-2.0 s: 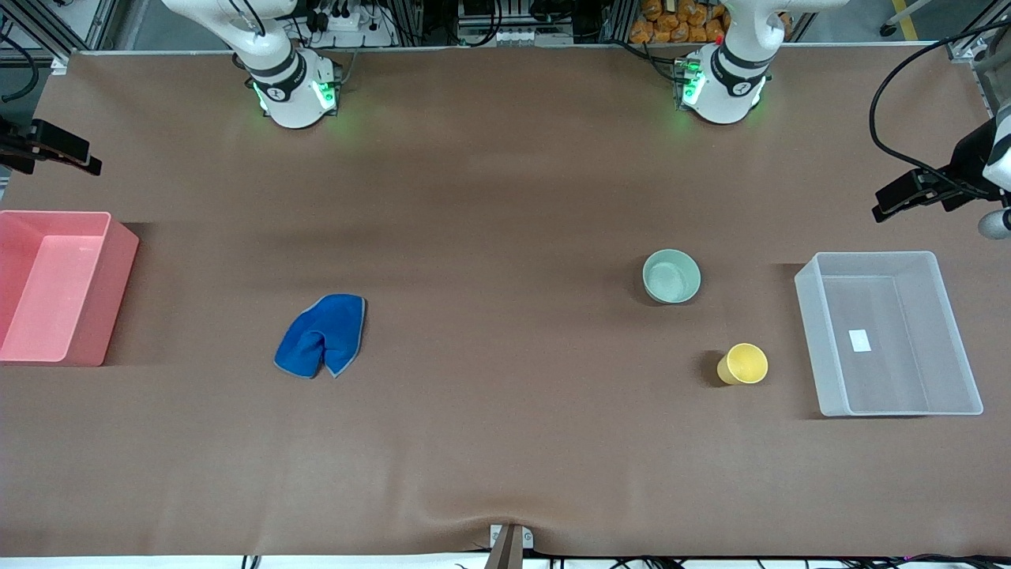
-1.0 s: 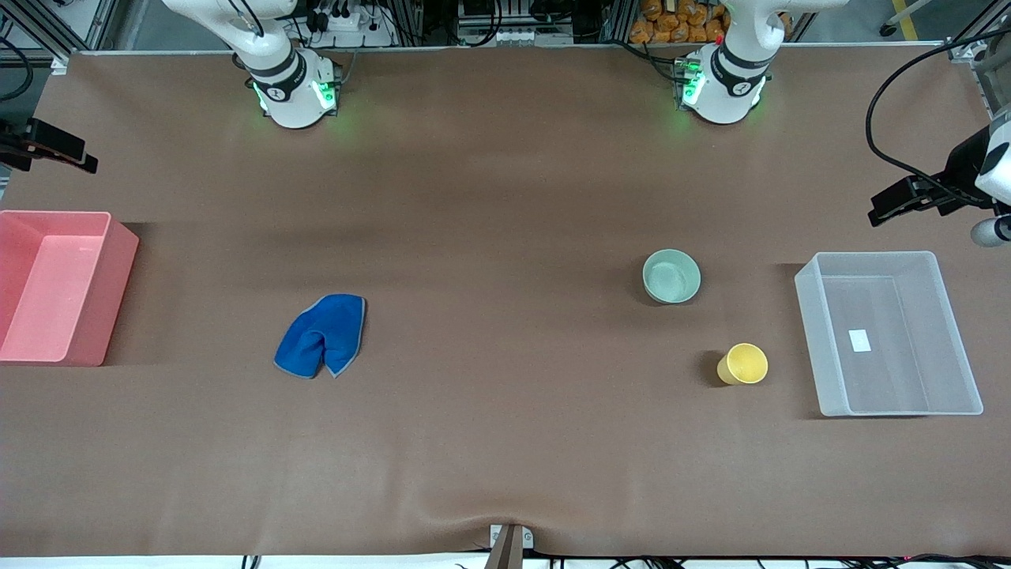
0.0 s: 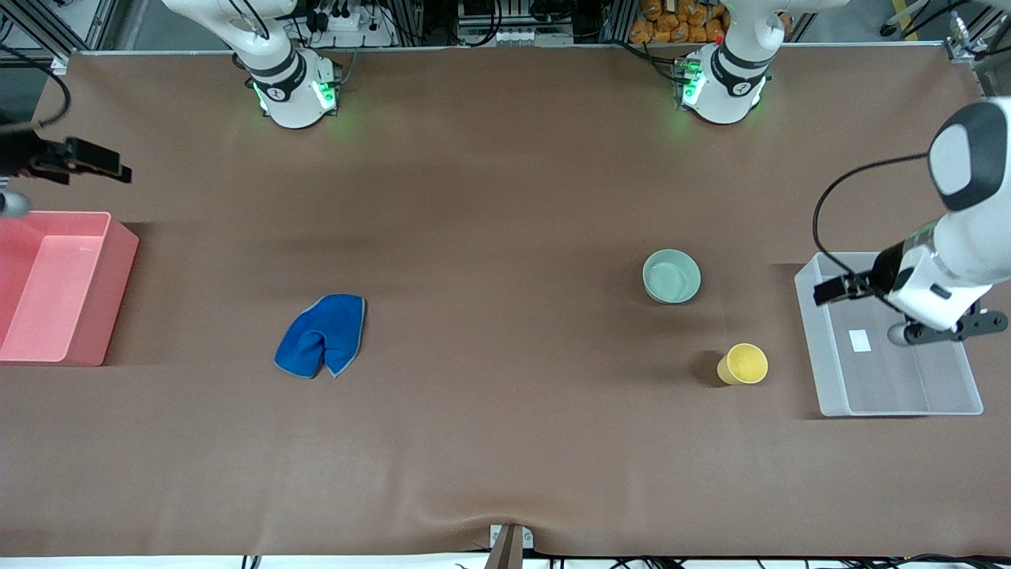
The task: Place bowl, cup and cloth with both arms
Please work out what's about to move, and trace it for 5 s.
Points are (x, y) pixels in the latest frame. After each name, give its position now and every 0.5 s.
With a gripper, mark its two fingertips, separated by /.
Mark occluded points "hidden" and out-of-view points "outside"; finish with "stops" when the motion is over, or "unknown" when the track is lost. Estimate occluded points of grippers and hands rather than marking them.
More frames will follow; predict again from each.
blue cloth: (322, 335) (322, 335) (322, 335) (322, 335) (322, 335) (322, 335) (322, 335) (322, 336) (321, 347) (290, 333) (207, 298)
yellow cup: (742, 365) (742, 365) (742, 365) (742, 365) (742, 365) (742, 365) (748, 371) (798, 365) (888, 347) (884, 343) (877, 351)
robot's left gripper: (819, 300)/(872, 291) (803, 353)/(852, 344) (780, 371)/(826, 362) (771, 377)/(812, 368) (759, 373)/(798, 364) (751, 367)/(777, 361) (764, 367)/(766, 367) (818, 361)/(819, 360) (912, 342)/(914, 342) (907, 340)/(908, 339) (891, 353)/(892, 353)
robot's right gripper: (72, 179)/(129, 176) (174, 257)/(223, 251) (221, 302)/(268, 297) (238, 331)/(279, 345) (283, 330)/(319, 352) (302, 318)/(336, 341) (305, 317)/(334, 336) (318, 328)/(321, 330) (314, 335)/(315, 336) (280, 320)/(281, 320) (236, 299)/(238, 299)

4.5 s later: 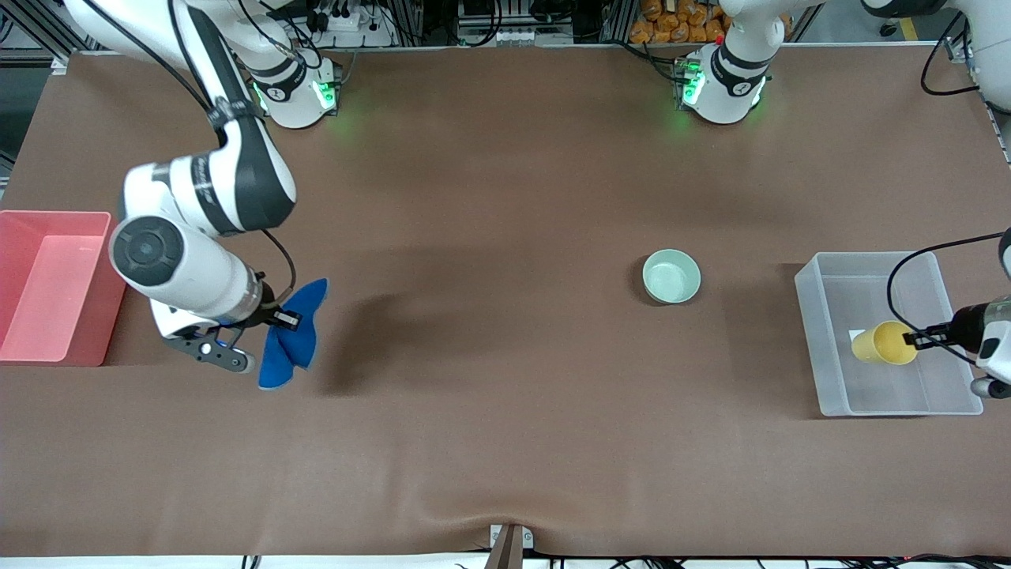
blue cloth: (292, 333) (209, 299) (126, 264) (40, 239) (14, 244) (19, 261) (30, 271) (39, 275) (49, 280) (60, 283) (69, 283)
yellow cup: (885, 343) (877, 351) (870, 358) stops
robot's left gripper: (908, 339)/(909, 339) (891, 353)/(892, 352) (886, 357)/(888, 357) (881, 359)/(883, 358) (883, 364)/(905, 361) (908, 347)/(944, 343) (855, 331)/(891, 330) (784, 314)/(820, 311) (707, 303)/(745, 297) (685, 282)/(719, 277) (682, 272)/(700, 269)
robot's right gripper: (280, 320)/(282, 321) (238, 300)/(240, 300) (116, 249)/(118, 249) outside/(1, 215) outside outside outside/(1, 256) (12, 264)/(14, 263) (23, 268)/(24, 268) (44, 274)/(46, 274) (58, 279)/(60, 278)

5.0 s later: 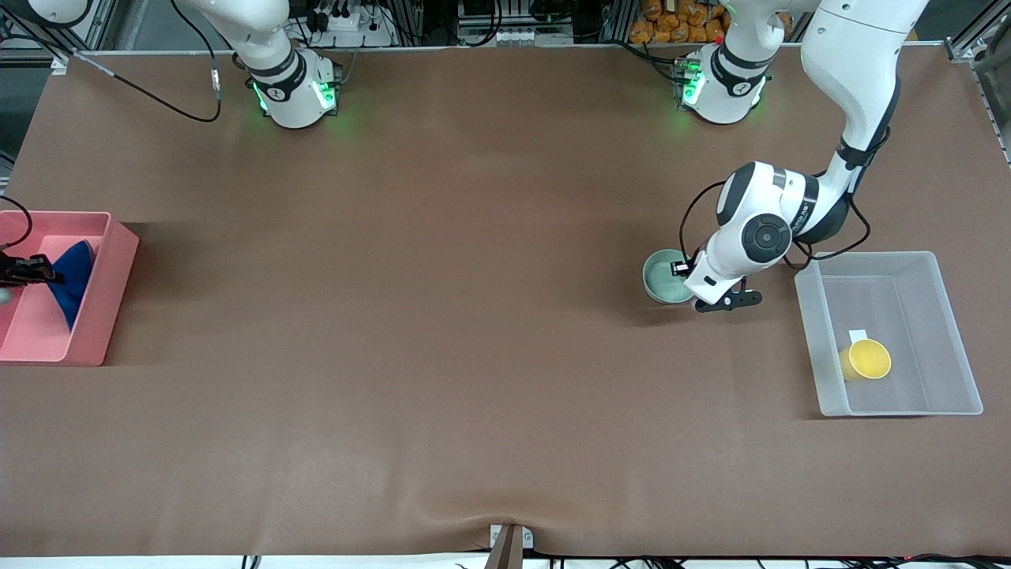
pale green bowl: (671, 277) (708, 292) (746, 308) (825, 300) (888, 294) (886, 298) (882, 303) (873, 309) stops
robot's left gripper: (683, 272)/(699, 269) (703, 277)/(705, 276) (767, 300)/(768, 300) (883, 298)/(884, 298) (912, 290)/(913, 290) (913, 297)/(915, 297) (906, 303)/(907, 303) (891, 308)/(893, 308) (890, 309)/(891, 309) (872, 314)/(900, 313) (894, 320)/(940, 319)
robot's right gripper: (59, 279)/(61, 279) (79, 282)/(80, 281) (89, 282)/(90, 282) (92, 282)/(93, 281) (89, 286)/(100, 281) (77, 289)/(107, 276) (55, 300)/(89, 284) (13, 287)/(52, 267) outside/(34, 224) (13, 199)/(77, 194) (25, 191)/(90, 189)

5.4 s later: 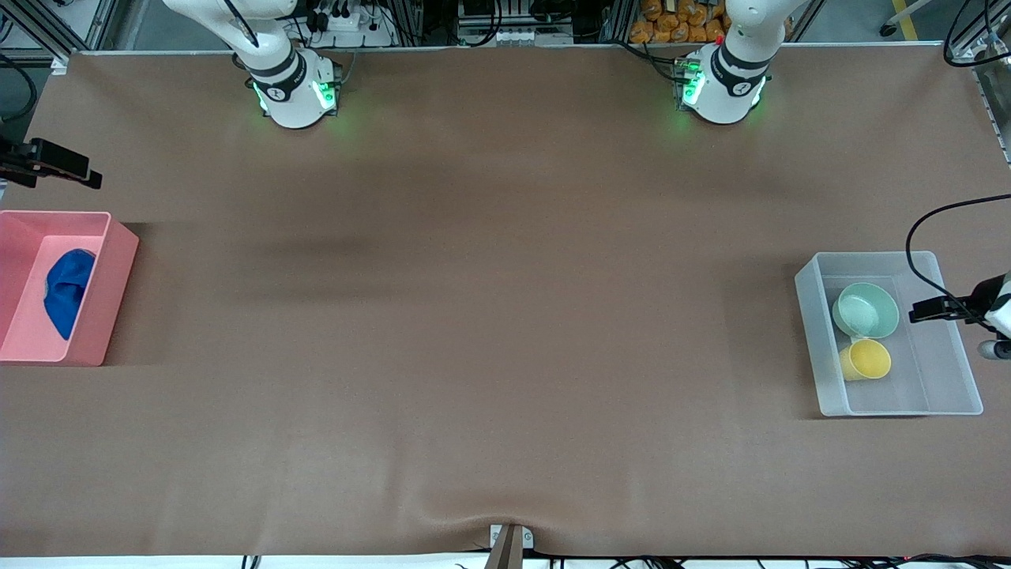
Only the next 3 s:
robot's left gripper: (913, 318)/(964, 319) (919, 316)/(975, 314) (900, 302)/(958, 297) (889, 252)/(950, 242) (893, 217)/(956, 208) (874, 209)/(938, 204) (875, 209)/(940, 203)

